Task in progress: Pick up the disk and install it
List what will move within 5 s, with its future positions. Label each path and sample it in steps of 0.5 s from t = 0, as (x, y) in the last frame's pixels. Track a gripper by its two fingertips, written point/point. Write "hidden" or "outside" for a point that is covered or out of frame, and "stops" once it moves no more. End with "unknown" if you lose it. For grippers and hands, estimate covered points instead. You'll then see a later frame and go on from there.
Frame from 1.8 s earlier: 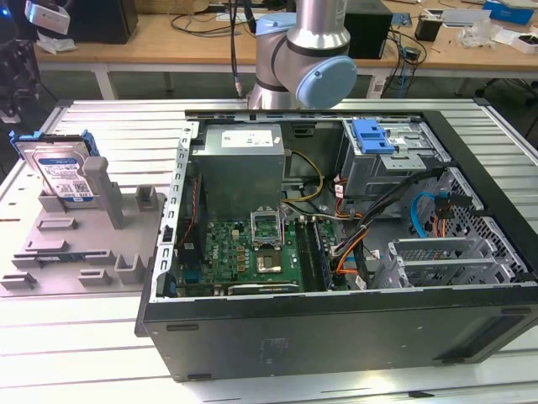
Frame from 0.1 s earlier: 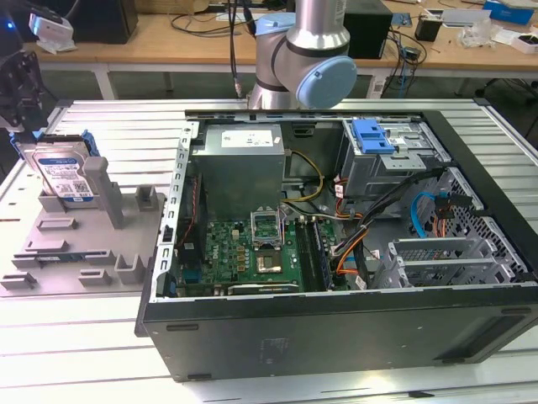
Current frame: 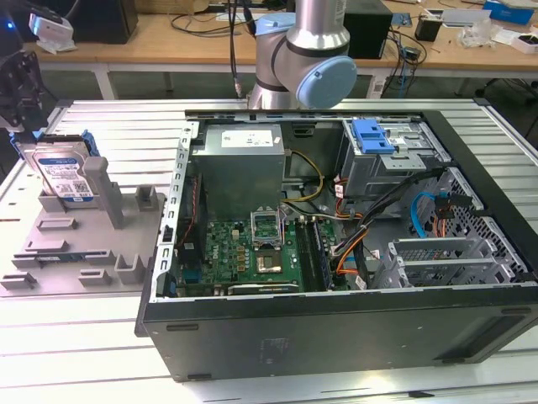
gripper: (39, 131)/(28, 146) (40, 133)/(29, 149) (42, 136)/(31, 152) (43, 139)/(33, 154) (45, 142)/(35, 158) (46, 146)/(36, 162) (46, 147)/(36, 162) (46, 147)/(36, 162) (45, 150)/(38, 162) stops

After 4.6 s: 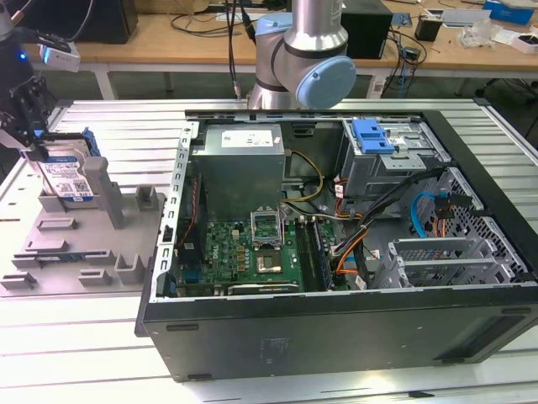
hard disk in blue caddy: (64, 169) (64, 169) (64, 168) (64, 168) (63, 166) (61, 162) (60, 159) (58, 156) (56, 151) (53, 146) (49, 141)
gripper: (46, 151)/(38, 163) (46, 151)/(39, 162) (46, 151)/(39, 162) (46, 151)/(39, 162) (44, 149)/(38, 160) (43, 146)/(36, 157) (41, 143)/(34, 154) (38, 137)/(30, 148) (35, 132)/(27, 143) (32, 127)/(24, 138) (29, 122)/(21, 132)

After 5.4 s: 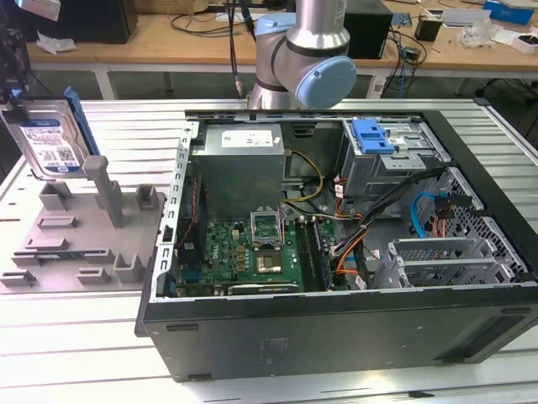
hard disk in blue caddy: (46, 136) (43, 128) (40, 119) (37, 110) (32, 100) (26, 89) (21, 78) (18, 66) (15, 59) stops
gripper: (25, 115)/(17, 126) (21, 107)/(12, 117) (17, 100)/(8, 110) (11, 90)/(2, 100) (6, 81)/outside outside outside outside outside stops

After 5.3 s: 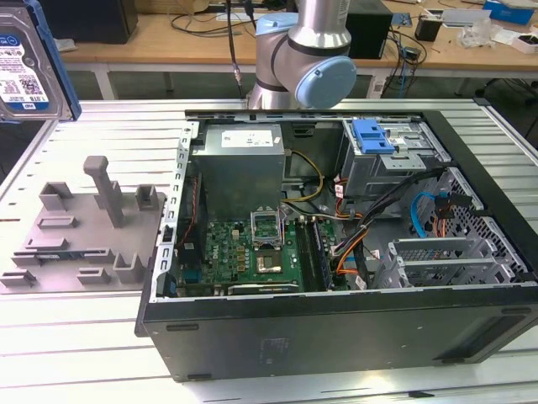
hard disk in blue caddy: (15, 59) (19, 60) (23, 61) (29, 64) (38, 68) (46, 72) (55, 75) (64, 78) (79, 81) (93, 85) (110, 88)
gripper: outside outside outside outside (3, 39)/outside (12, 42)/(1, 52) (22, 45)/(11, 55) (34, 47)/(23, 58) (51, 50)/(41, 61) (65, 52)/(56, 63) (81, 55)/(73, 66)

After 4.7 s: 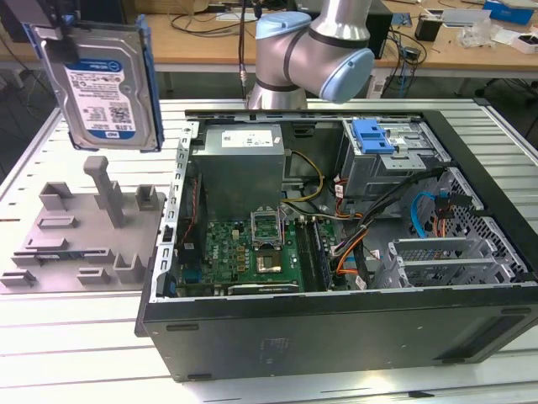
hard disk in blue caddy: (99, 86) (117, 89) (135, 92) (154, 95) (175, 99) (198, 102) (224, 106) (259, 113) (289, 119) (316, 124) (335, 128)
gripper: (72, 53)/(63, 64) (90, 56)/(82, 68) (108, 59)/(101, 71) (127, 62)/(121, 74) (149, 65)/(144, 78) (173, 69)/(169, 82) (199, 73)/(197, 86) (230, 78)/(230, 92) (259, 82)/(260, 97) (287, 87)/(290, 102) (309, 91)/(313, 106)

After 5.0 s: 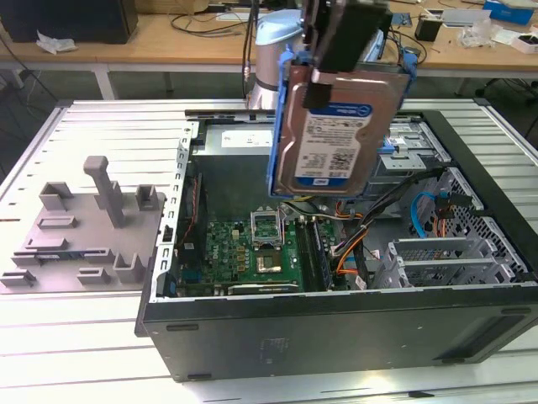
hard disk in blue caddy: (335, 128) (347, 131) (355, 132) (355, 132) (355, 132) (355, 132) (356, 132) (358, 133) (361, 134) (363, 135) (366, 137)
gripper: (309, 91)/(313, 106) (327, 95)/(332, 111) (327, 94)/(333, 111) (327, 94)/(333, 111) (327, 94)/(333, 111) (328, 94)/(334, 111) (328, 94)/(334, 111) (328, 95)/(334, 111) (330, 95)/(336, 111) (333, 96)/(340, 112) (336, 99)/(343, 116)

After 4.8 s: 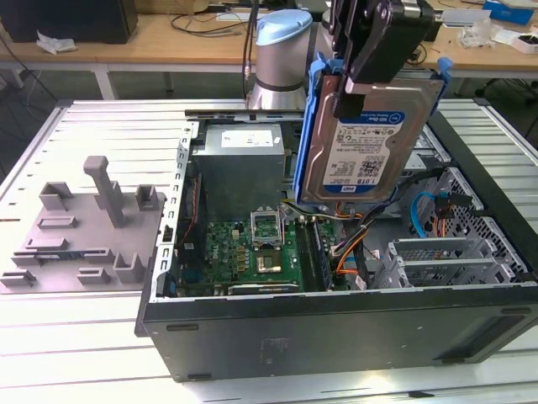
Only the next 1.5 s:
hard disk in blue caddy: (365, 136) (368, 138) (372, 141) (375, 144)
gripper: (335, 97)/(341, 114) (338, 100)/(345, 118) (341, 105)/(348, 123) (344, 107)/(351, 126)

